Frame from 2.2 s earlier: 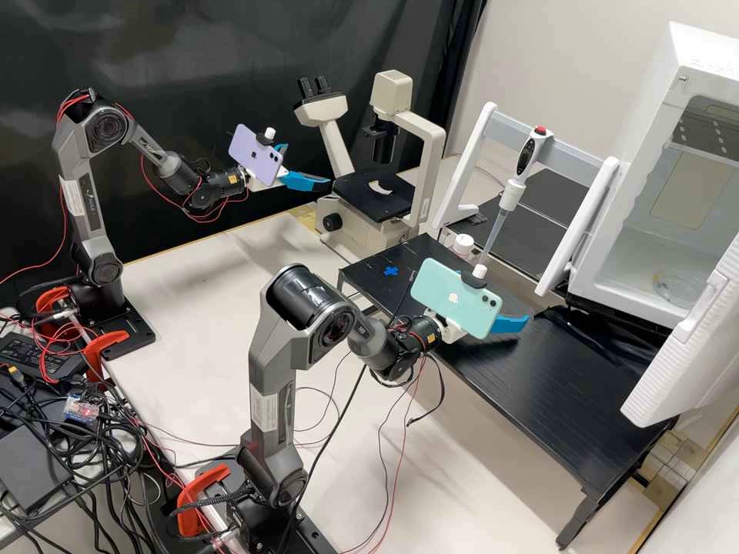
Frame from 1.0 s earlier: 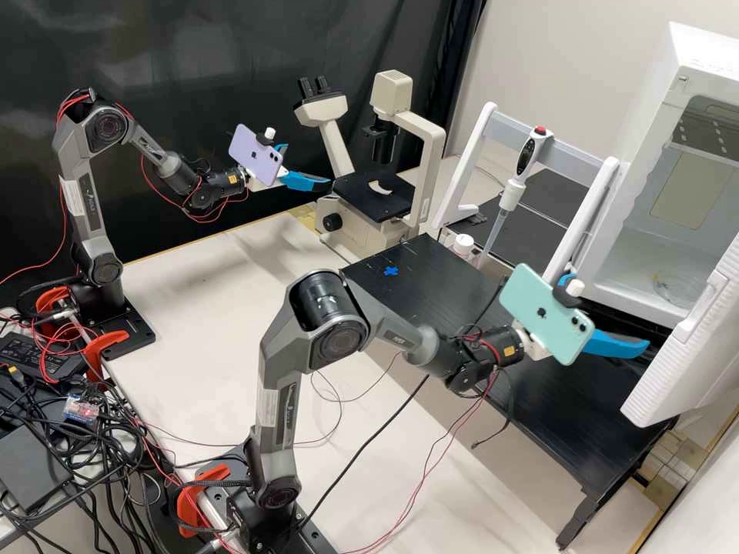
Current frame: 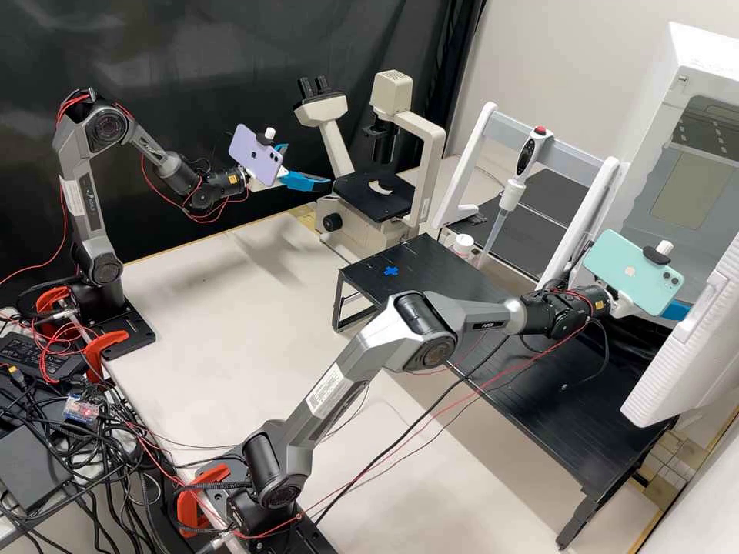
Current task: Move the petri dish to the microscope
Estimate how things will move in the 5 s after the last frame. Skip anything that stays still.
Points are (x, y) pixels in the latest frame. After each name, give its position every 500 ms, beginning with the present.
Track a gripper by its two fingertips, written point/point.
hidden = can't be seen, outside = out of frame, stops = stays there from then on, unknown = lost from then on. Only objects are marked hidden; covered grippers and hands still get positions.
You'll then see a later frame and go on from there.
robot's right gripper: (705, 313)/(640, 258) (694, 310)/(654, 277) (686, 304)/(645, 274) (679, 305)/(637, 276) (681, 311)/(640, 281) (683, 314)/(642, 284) (687, 314)/(644, 284) (697, 325)/(627, 276) (702, 314)/(630, 266) (711, 300)/(638, 253) (701, 304)/(632, 259)

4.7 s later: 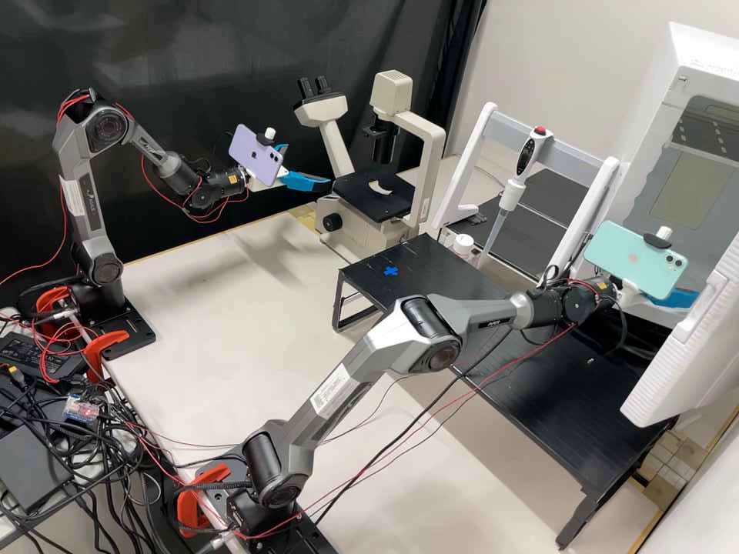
robot's right gripper: (705, 301)/(634, 255) (703, 307)/(636, 259) (710, 314)/(646, 263) (691, 308)/(642, 271) (687, 304)/(647, 274) (687, 303)/(647, 274) (688, 305)/(649, 275) (688, 306)/(649, 276) (689, 313)/(649, 282) (687, 328)/(645, 293) (609, 325)/(565, 293)

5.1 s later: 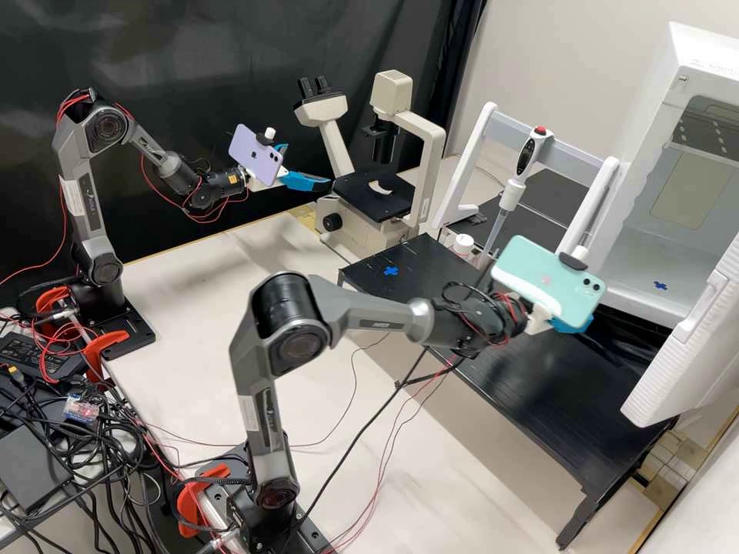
robot's right gripper: (590, 315)/(545, 284) (475, 245)/(425, 231) (410, 214)/(361, 209) (391, 196)/(344, 194) (385, 188)/(341, 185) (394, 184)/(353, 176) (411, 185)/(373, 175) (404, 184)/(367, 173) (405, 184)/(368, 173) (405, 186)/(368, 177) (416, 192)/(357, 176)

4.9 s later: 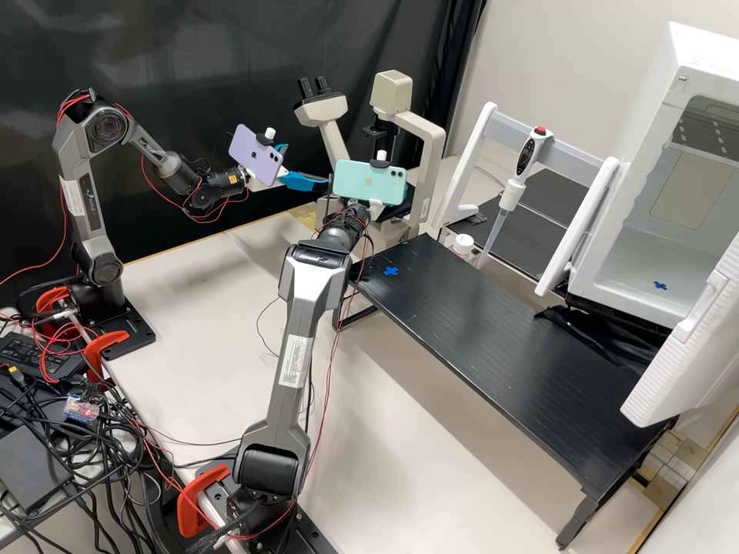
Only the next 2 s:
robot's right gripper: (416, 191)/(356, 176) (415, 192)/(355, 178) (407, 192)/(345, 179) (398, 159)/(328, 158) (437, 191)/(359, 179)

